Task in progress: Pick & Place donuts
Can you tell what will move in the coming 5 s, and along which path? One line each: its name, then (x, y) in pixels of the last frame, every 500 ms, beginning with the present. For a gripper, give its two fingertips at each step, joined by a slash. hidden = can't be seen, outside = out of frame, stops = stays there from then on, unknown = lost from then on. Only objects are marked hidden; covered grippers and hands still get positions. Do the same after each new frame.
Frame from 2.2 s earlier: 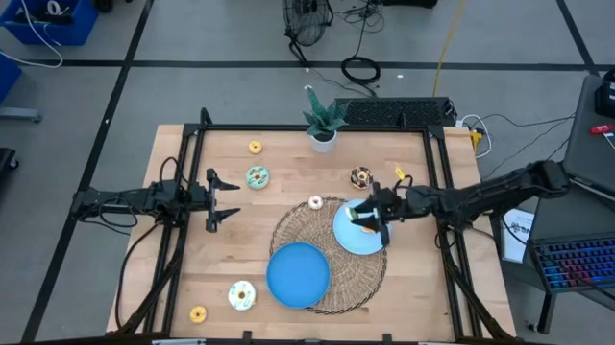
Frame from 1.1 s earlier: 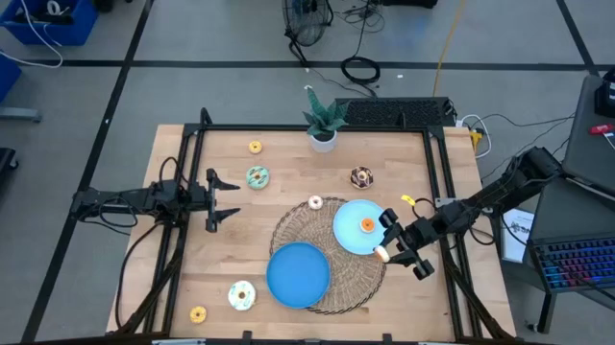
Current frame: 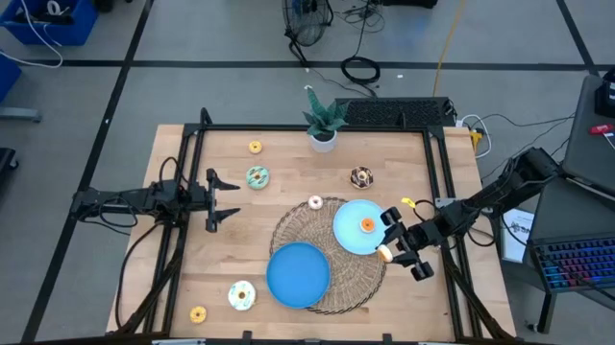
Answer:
small green donut: (384, 253) (360, 252) (337, 241) (333, 231) (340, 228) (347, 226) (348, 224) (346, 223) stops
robot's right gripper: (385, 258)/(379, 247) (362, 253)/(359, 242) (334, 247)/(334, 236) (332, 234)/(334, 224) (339, 234)/(340, 225) (343, 230)/(344, 222) (345, 228)/(346, 220) (339, 226)/(341, 216) (342, 227)/(344, 216) (343, 228)/(346, 214) (347, 216)/(351, 202)

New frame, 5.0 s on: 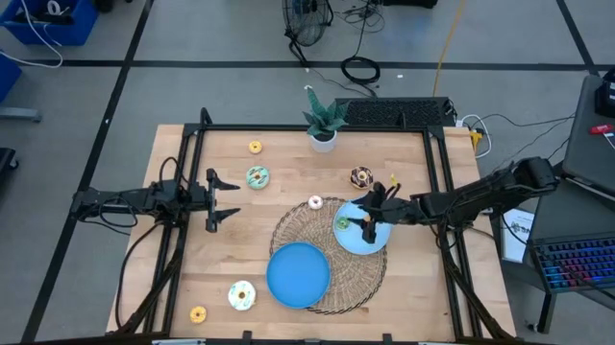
robot's right gripper: (347, 216)/(351, 202) (352, 194)/(360, 182) (362, 181)/(372, 174) (368, 174)/(379, 167) (365, 175)/(376, 169) (361, 175)/(372, 169) (360, 174)/(371, 168) (360, 173)/(371, 166) (362, 172)/(372, 165) (363, 171)/(368, 168) (363, 172)/(367, 169)

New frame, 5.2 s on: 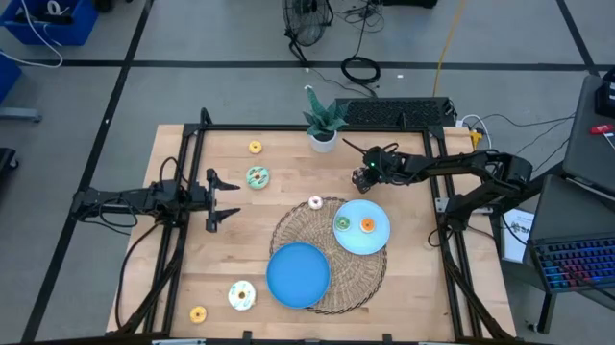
chocolate sprinkled donut: (362, 177) (362, 177) (361, 177) (355, 172) (344, 172) (335, 178) (331, 185) (328, 197) (326, 215) (324, 233) (325, 250)
robot's right gripper: (363, 172)/(367, 169) (363, 172)/(367, 169) (362, 171)/(366, 168) (357, 166)/(360, 164) (346, 165)/(349, 163) (336, 171)/(338, 168) (333, 178)/(335, 174) (326, 187)/(328, 182) (322, 201)/(323, 196) (321, 221)/(322, 216) (324, 241)/(324, 236)

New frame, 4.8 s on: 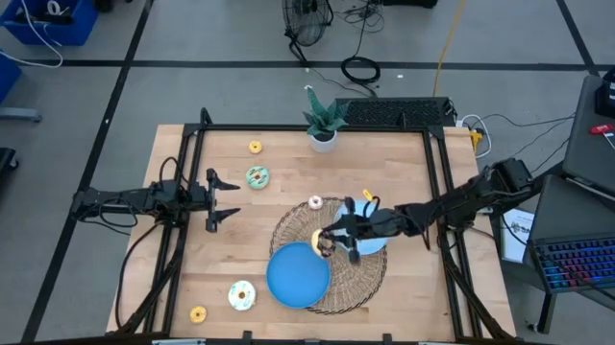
chocolate sprinkled donut: (323, 243) (328, 259) (333, 273) (333, 273) (330, 272) (324, 271) (311, 272) (301, 272) (304, 269) (312, 276) (308, 278)
robot's right gripper: (322, 234)/(322, 229) (326, 250)/(326, 245) (332, 265)/(330, 259) (332, 265)/(330, 259) (331, 264)/(329, 258) (324, 259)/(322, 253) (305, 266)/(304, 260) (300, 263)/(299, 258) (302, 262)/(301, 257) (309, 269)/(308, 263) (306, 271)/(304, 266)

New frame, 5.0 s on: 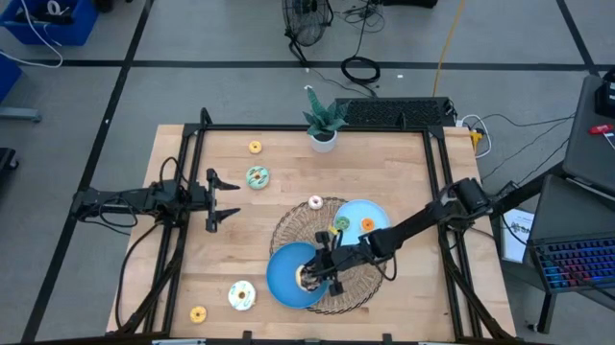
robot's right gripper: (306, 271)/(304, 266) (305, 269)/(304, 264) (305, 266)/(305, 261) (306, 270)/(304, 258) (307, 270)/(306, 255) (330, 260)/(330, 247) (341, 244)/(344, 231) (350, 210)/(358, 201) (351, 209)/(359, 199) (349, 235)/(351, 223) (344, 244)/(345, 231)

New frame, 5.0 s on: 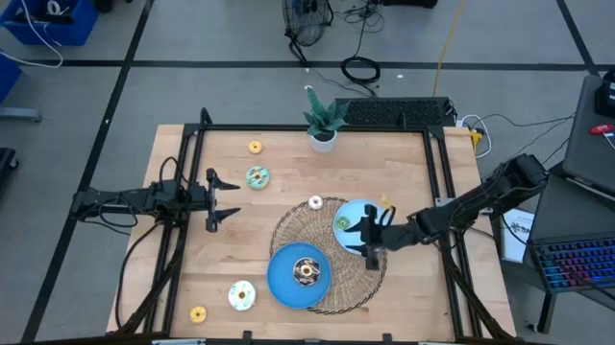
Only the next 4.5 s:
robot's right gripper: (344, 244)/(345, 231) (334, 220)/(337, 207) (319, 200)/(322, 186) (316, 204)/(320, 189) (310, 201)/(315, 187) (308, 201)/(313, 186) (307, 202)/(312, 187) (305, 199)/(311, 184) (304, 201)/(309, 186) (305, 198)/(308, 189)

